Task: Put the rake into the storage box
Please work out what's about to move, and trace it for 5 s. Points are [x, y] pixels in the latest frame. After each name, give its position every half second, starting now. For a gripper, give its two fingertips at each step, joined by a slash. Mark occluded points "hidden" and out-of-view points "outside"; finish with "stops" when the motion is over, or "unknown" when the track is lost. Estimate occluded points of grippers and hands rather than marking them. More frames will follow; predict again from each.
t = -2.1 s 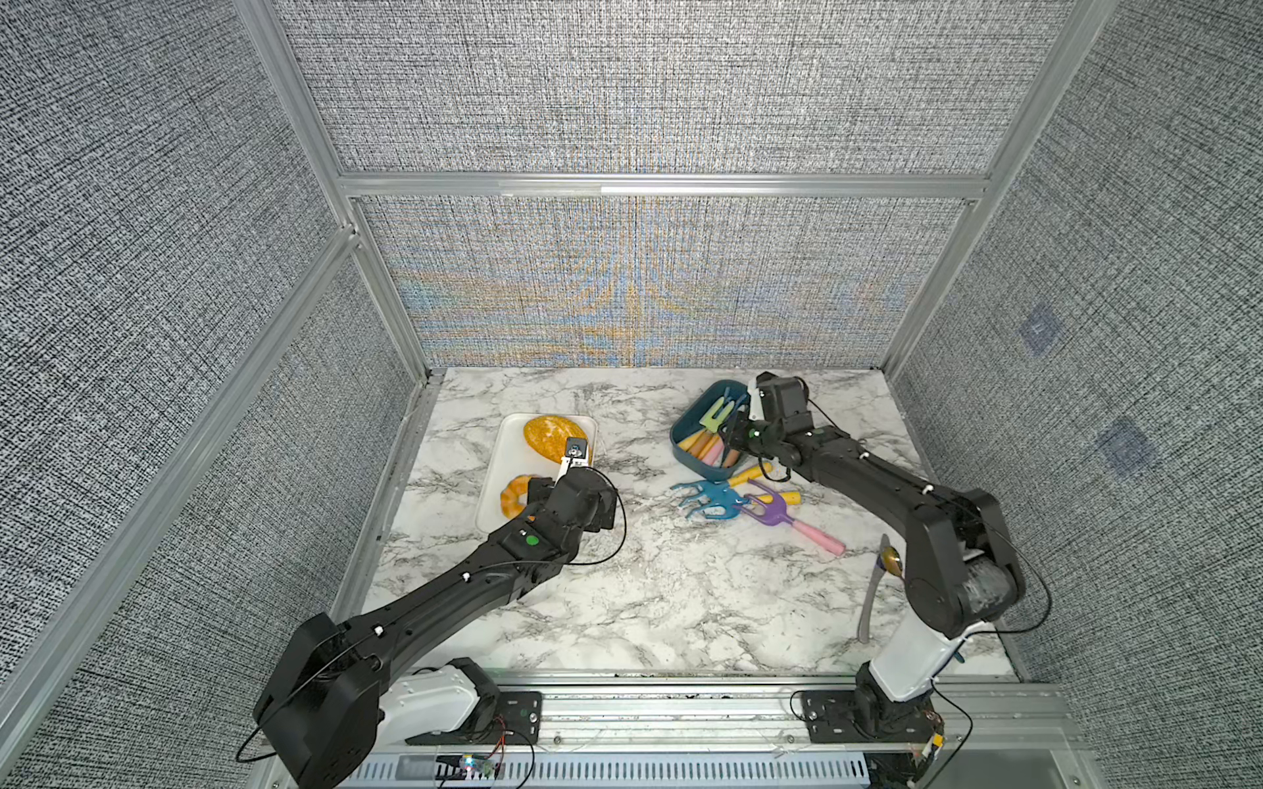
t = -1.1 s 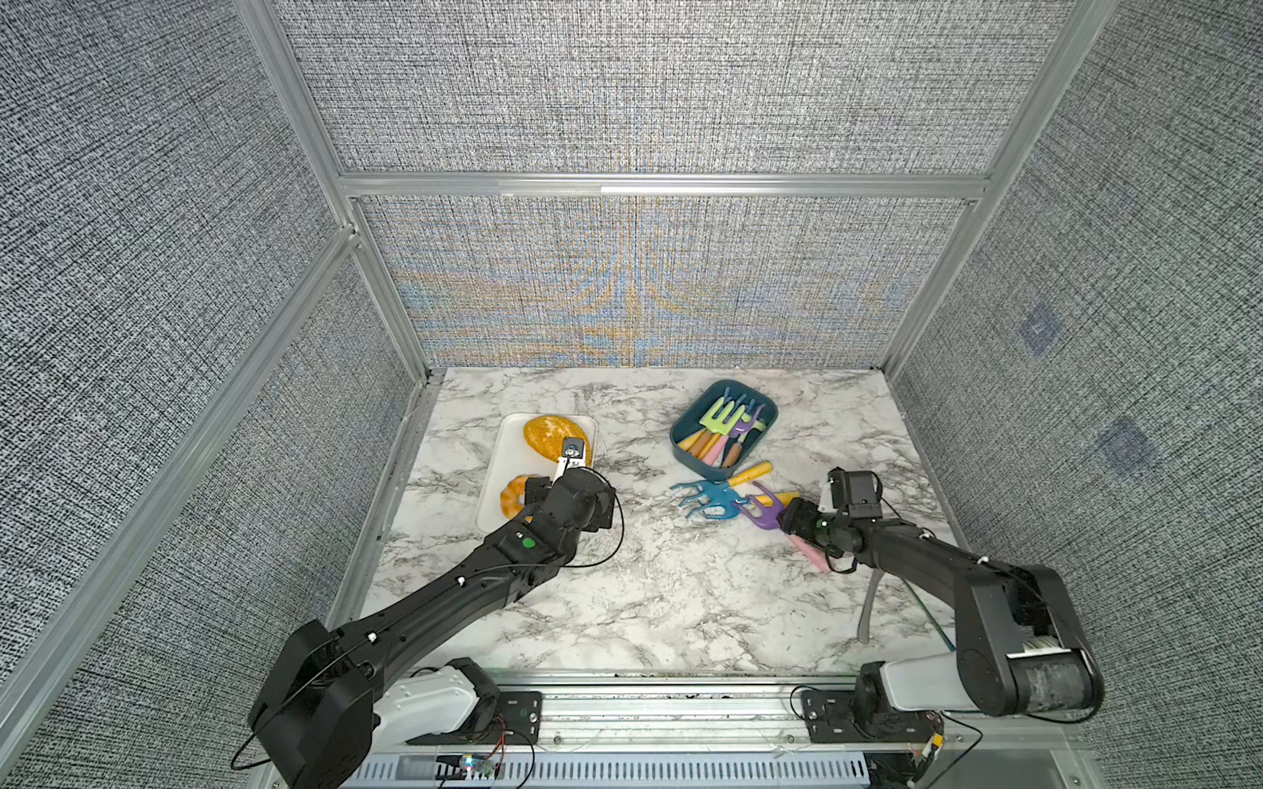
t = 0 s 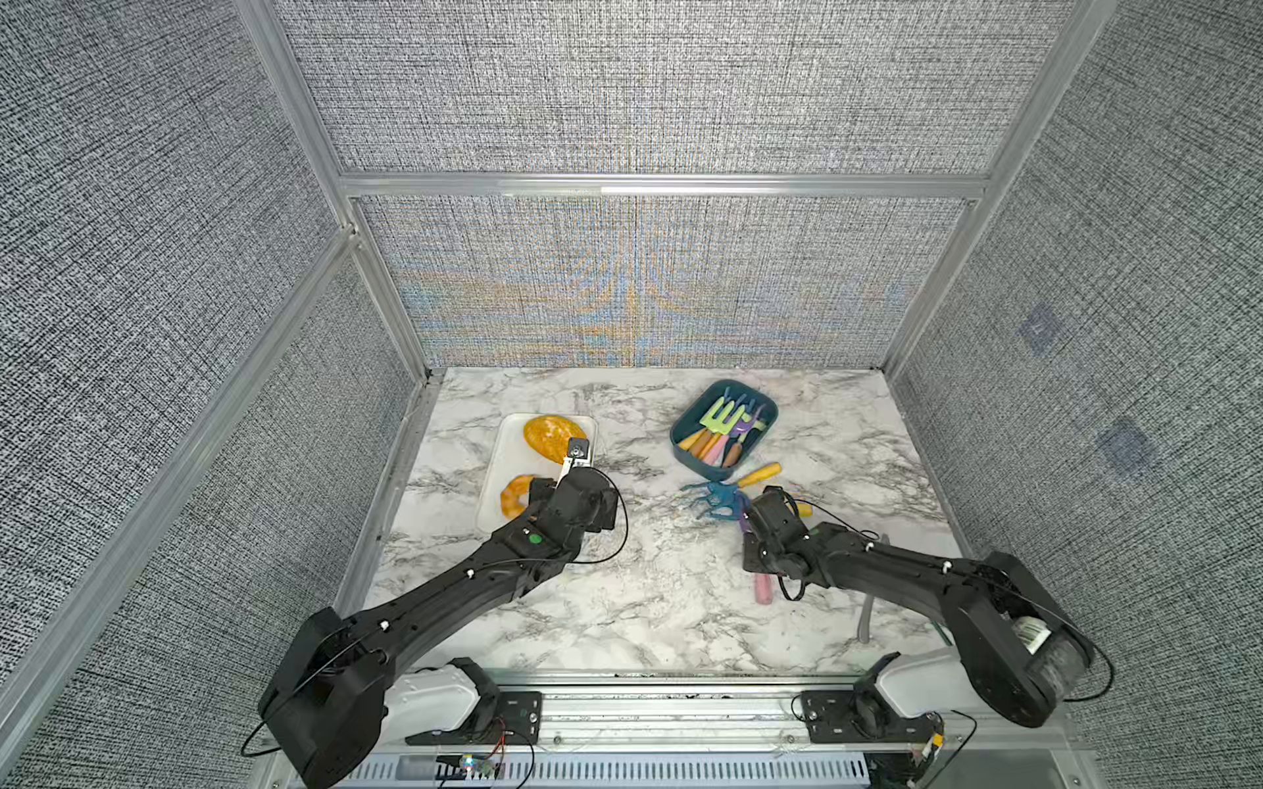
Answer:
purple rake with pink handle: [760, 546] [754, 493] [739, 429] stops
blue claw rake with yellow handle: [732, 485] [732, 485] [732, 485] [732, 485] [732, 485] [732, 485] [732, 488] [733, 492] [740, 501] [744, 507] [718, 548]
blue fork rake with yellow handle: [750, 507] [750, 507] [750, 507] [750, 507] [750, 507] [750, 507] [748, 514] [745, 526] [738, 537] [738, 537] [697, 568]
robot's right gripper: [754, 552]/[762, 552] [752, 492]/[760, 495] [730, 430]/[737, 434] [725, 432]/[731, 437] [734, 425]/[741, 432] [742, 414]/[761, 427] [765, 460]/[783, 469] [748, 521]/[768, 528] [756, 469]/[774, 476] [752, 496]/[770, 503] [720, 543]/[739, 545]

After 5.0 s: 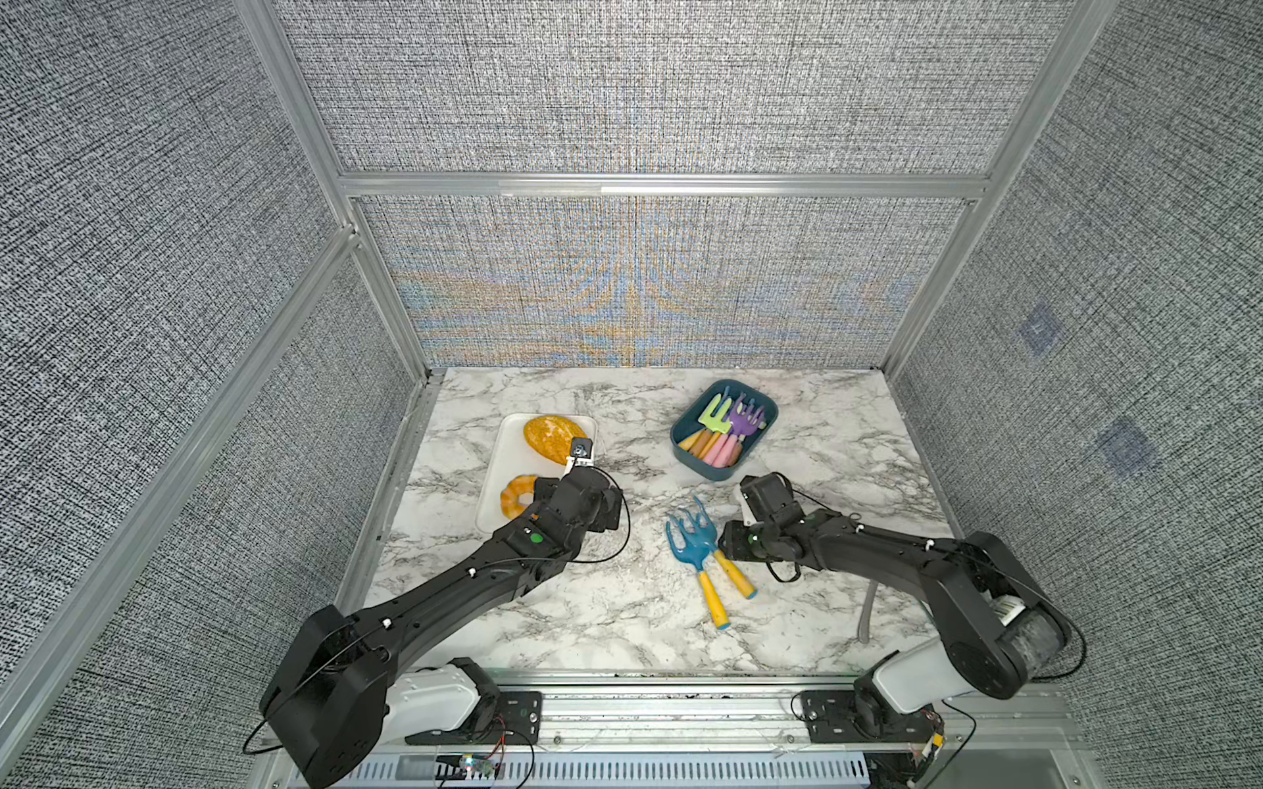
blue claw rake with yellow handle: [718, 548] [717, 550] [719, 545] [722, 520] [731, 463] [738, 419] [729, 414] [715, 414] stops
blue fork rake with yellow handle: [697, 568] [696, 568] [690, 559] [679, 535] stops
robot's left gripper: [559, 482]/[611, 489] [560, 482]/[611, 489] [559, 481]/[611, 489] [559, 481]/[611, 488] [557, 478]/[610, 485] [555, 477]/[608, 484] [558, 479]/[611, 486] [562, 479]/[615, 486] [577, 483]/[627, 494] [598, 486]/[646, 499] [620, 508]/[666, 520]
robot's right gripper: [720, 543]/[739, 545] [707, 537]/[736, 533] [708, 556]/[730, 549] [709, 526]/[715, 524] [727, 454]/[734, 455] [734, 422]/[740, 425] [727, 415]/[732, 419] [714, 400]/[724, 410] [718, 391]/[745, 416] [744, 423]/[783, 438] [783, 472]/[828, 485]

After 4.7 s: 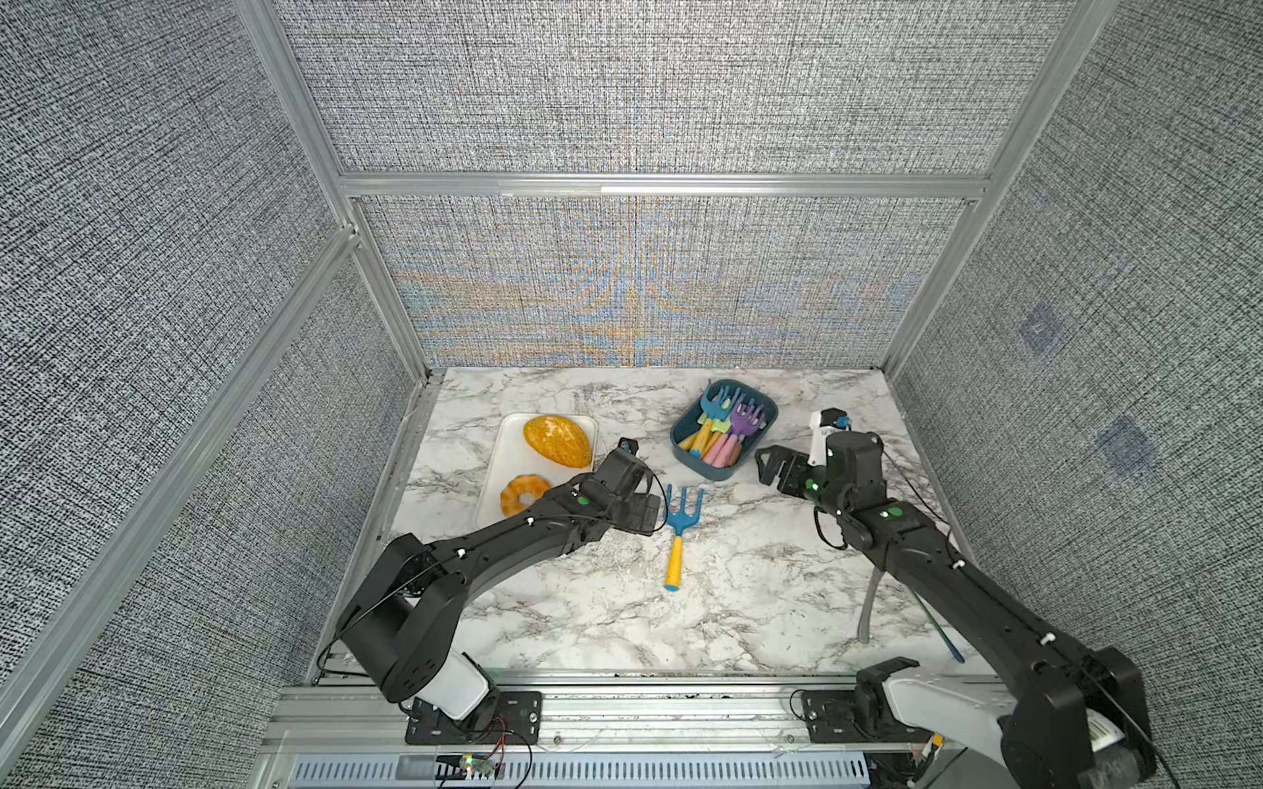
blue fork rake with yellow handle: [679, 535] [679, 535] [679, 535] [675, 532] [679, 515] [700, 476] [731, 435] [744, 426] stops
robot's left gripper: [605, 496]/[652, 508] [629, 515]/[675, 527] [635, 533]/[678, 545] [647, 539]/[684, 549] [669, 540]/[677, 542] [683, 478]/[693, 482] [723, 434]/[732, 438] [735, 425]/[743, 430] [721, 424]/[748, 436] [666, 434]/[711, 453] [562, 464]/[617, 477]
robot's right gripper: [758, 452]/[801, 464] [794, 472]/[840, 488] [810, 472]/[856, 493] [812, 472]/[859, 494] [814, 472]/[860, 495] [816, 473]/[862, 497] [822, 475]/[869, 500] [817, 477]/[865, 499] [793, 482]/[842, 493] [788, 456]/[834, 464] [772, 457]/[820, 459]

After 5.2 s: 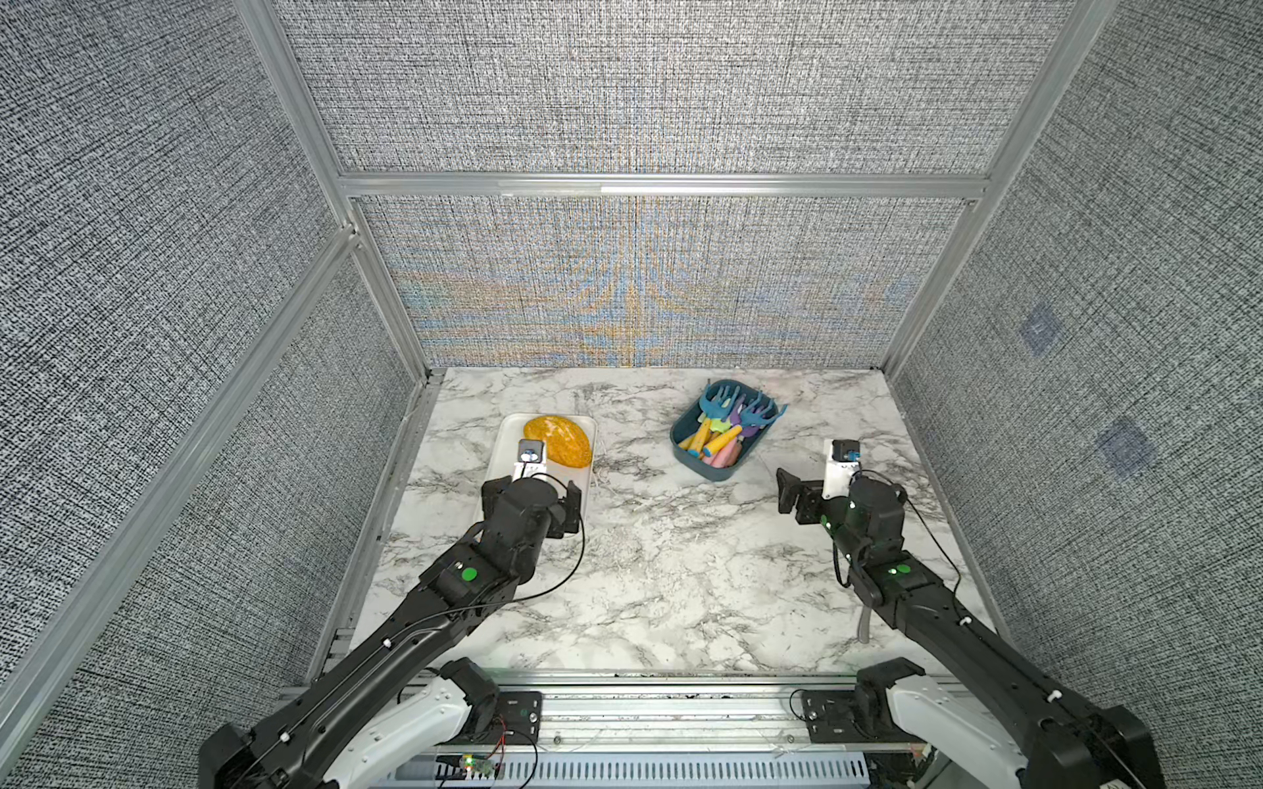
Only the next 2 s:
robot's left gripper: [512, 479]/[570, 484] [451, 502]/[507, 495] [455, 481]/[505, 476] stops
robot's right gripper: [779, 470]/[829, 468] [811, 476]/[863, 484] [827, 474]/[878, 485] [810, 473]/[860, 476] [809, 473]/[859, 476]

